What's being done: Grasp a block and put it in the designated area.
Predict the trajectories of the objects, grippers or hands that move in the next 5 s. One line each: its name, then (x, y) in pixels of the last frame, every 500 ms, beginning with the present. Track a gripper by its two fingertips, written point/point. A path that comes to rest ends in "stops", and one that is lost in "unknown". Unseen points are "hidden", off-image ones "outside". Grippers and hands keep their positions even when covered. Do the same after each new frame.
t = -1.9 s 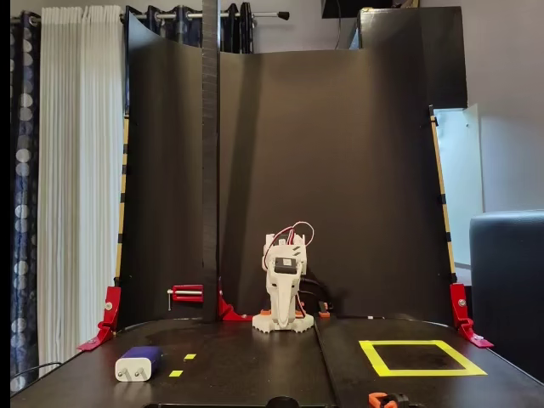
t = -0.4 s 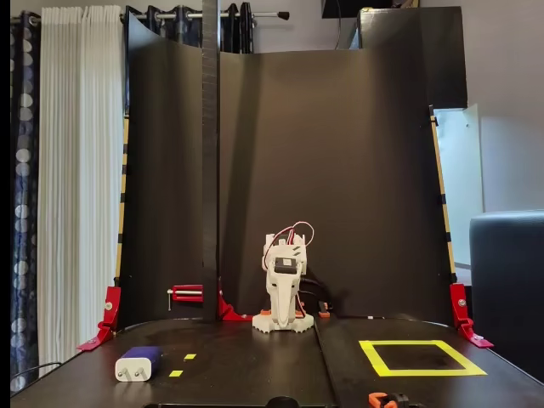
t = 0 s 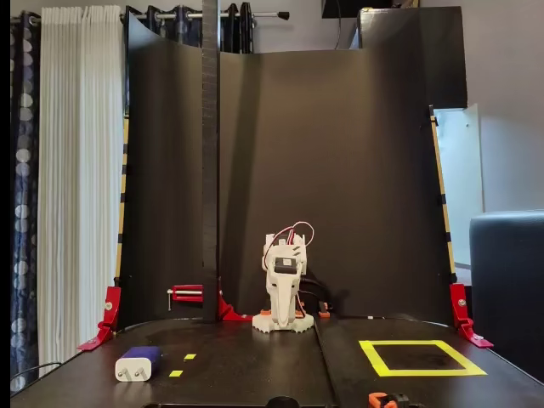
gripper: (285, 331)/(285, 331) (284, 331)/(284, 331) (269, 324)/(269, 324) (247, 295)/(247, 295) (243, 272)/(243, 272) (229, 285)/(229, 285) (181, 307)/(181, 307) (134, 332)/(134, 332) (124, 337)/(131, 338) (121, 340)/(160, 348) (119, 358)/(159, 366)

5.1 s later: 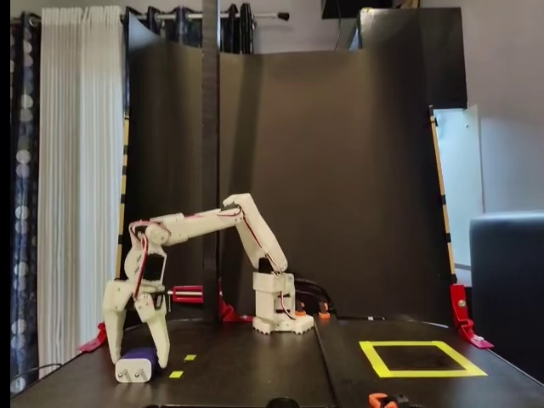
blue and white charger block: (139, 364) (139, 364) (136, 364) (138, 360) (149, 343) (182, 324) (248, 318) (329, 311) (379, 313) (393, 326) (407, 339)
gripper: (119, 363)/(158, 370) (121, 371)/(161, 378) (122, 375)/(153, 380) (120, 374)/(151, 379) (137, 340)/(168, 346) (156, 335)/(188, 339) (233, 328)/(266, 330) (318, 325)/(352, 324) (372, 319)/(404, 318) (388, 329)/(418, 329) (391, 345)/(420, 346)

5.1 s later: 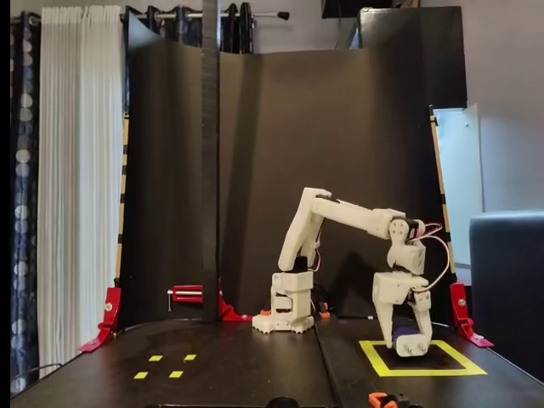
gripper: (392, 349)/(421, 350) (392, 355)/(420, 356) (390, 352)/(433, 355) (387, 345)/(434, 349) (387, 317)/(435, 316) (386, 320)/(396, 320) (382, 308)/(383, 308) (329, 279)/(329, 279) (279, 233)/(279, 233) (270, 225)/(270, 225) (275, 241)/(275, 241)

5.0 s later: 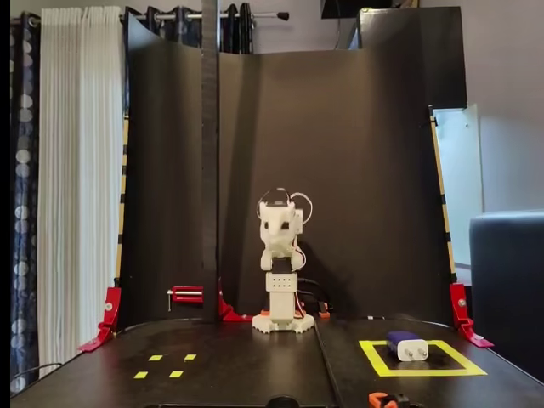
gripper: (275, 241)/(275, 241) (283, 272)/(283, 272) (289, 294)/(289, 294) (290, 319)/(290, 319) (289, 329)/(289, 329) stops

